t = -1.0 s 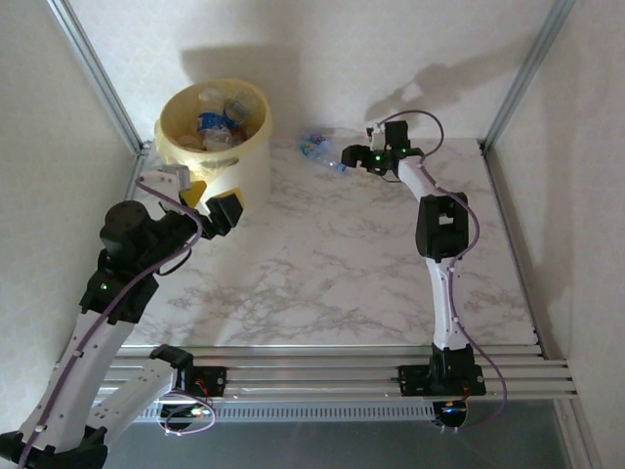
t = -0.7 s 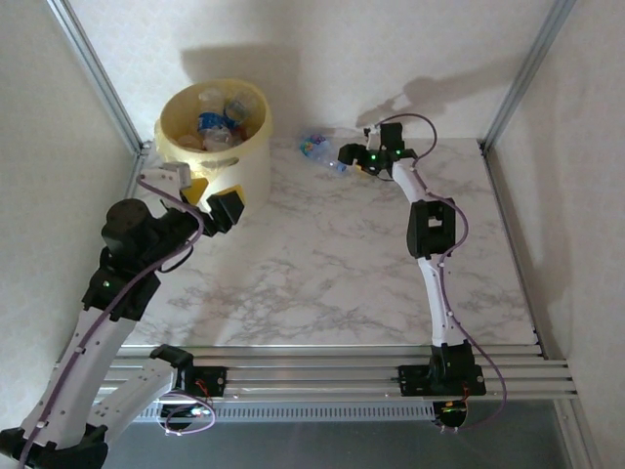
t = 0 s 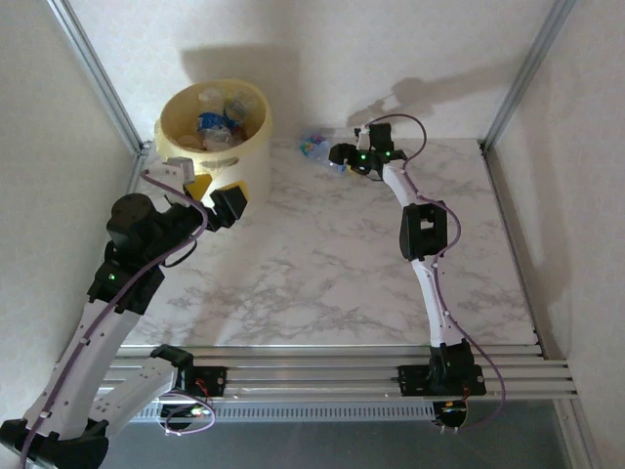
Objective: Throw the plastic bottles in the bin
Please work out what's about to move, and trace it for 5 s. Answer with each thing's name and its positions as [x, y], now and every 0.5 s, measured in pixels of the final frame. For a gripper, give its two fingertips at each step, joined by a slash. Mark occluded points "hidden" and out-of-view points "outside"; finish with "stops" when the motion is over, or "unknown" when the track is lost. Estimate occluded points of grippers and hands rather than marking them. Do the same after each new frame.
clear bottle with colorful label: [321, 152] [319, 150] [320, 150] [326, 162] [335, 149] [331, 160] [329, 162] [287, 146] [210, 95] [179, 85] [186, 102]
robot's left gripper: [211, 176]/[242, 182] [210, 176]/[241, 182] [206, 177]/[237, 182] [253, 181]/[278, 182] [302, 182]/[319, 180] [323, 165]/[329, 166] [329, 162]/[332, 162] [302, 152]/[306, 152] [190, 70]/[199, 69] [163, 80]/[174, 77] [156, 75]/[193, 65]
robot's right gripper: [329, 157]/[344, 164] [321, 168]/[333, 171] [320, 175]/[329, 177] [325, 193]/[334, 195] [336, 191]/[342, 190] [335, 208]/[339, 206] [332, 212]/[335, 210] [327, 219]/[336, 212] [330, 220]/[343, 212] [330, 222]/[344, 214] [330, 224]/[345, 218]

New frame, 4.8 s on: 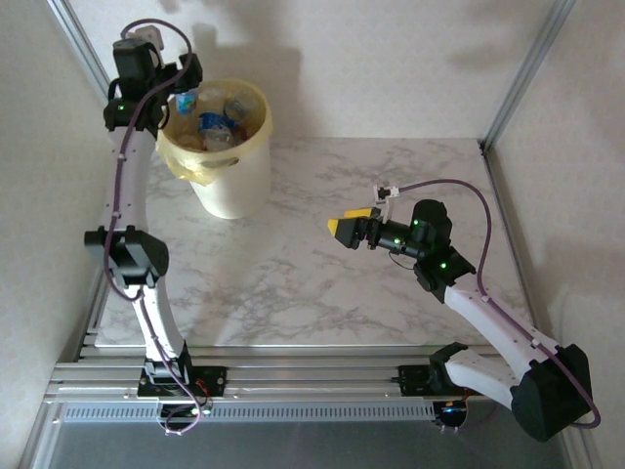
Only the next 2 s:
robot's left gripper: [156, 69]/[192, 61] [118, 87]/[164, 78] [186, 234]/[220, 226] [146, 247]/[181, 232] [163, 231]/[197, 222]
robot's right gripper: [330, 222]/[344, 215] [334, 229]/[354, 224] [392, 229]/[428, 230] [412, 252]/[447, 255] [412, 235]/[445, 238]

